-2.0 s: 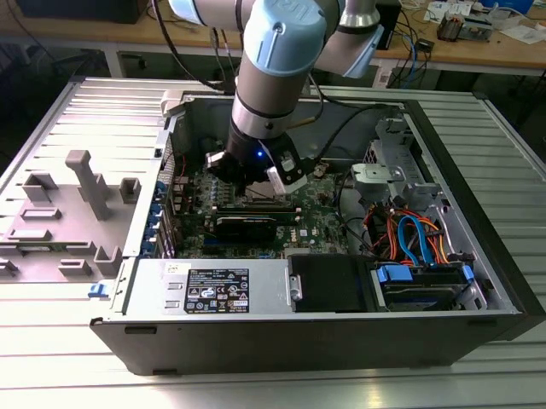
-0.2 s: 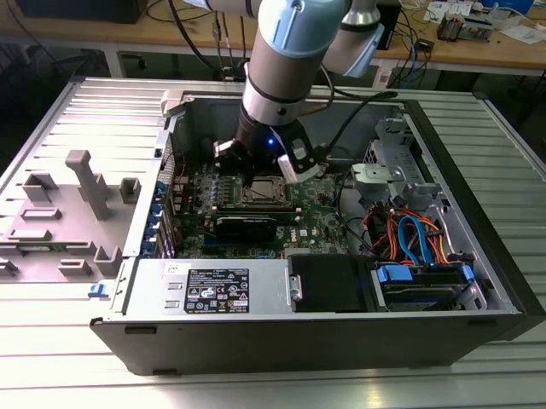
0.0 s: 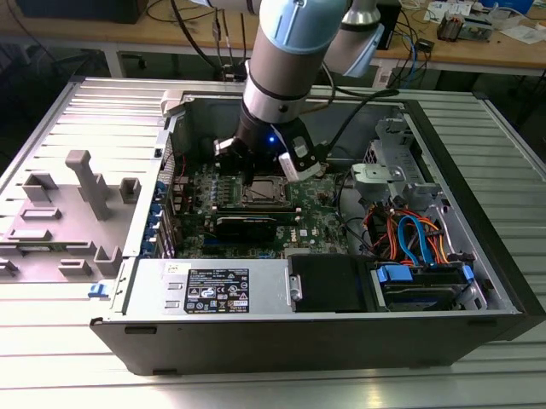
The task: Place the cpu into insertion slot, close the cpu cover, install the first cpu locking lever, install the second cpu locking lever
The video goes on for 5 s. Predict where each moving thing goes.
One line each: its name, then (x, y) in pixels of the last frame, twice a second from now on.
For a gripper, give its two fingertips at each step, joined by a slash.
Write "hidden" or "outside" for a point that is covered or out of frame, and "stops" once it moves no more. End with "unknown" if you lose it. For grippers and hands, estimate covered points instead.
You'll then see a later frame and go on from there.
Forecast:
gripper: (247, 180)/(247, 180) (251, 180)/(251, 180) (253, 181)/(253, 181) (254, 184)/(253, 184) (254, 187)/(253, 187) (252, 192)/(252, 192) (251, 194)/(251, 194) (248, 196)/(248, 196) (246, 199)/(246, 199) stops

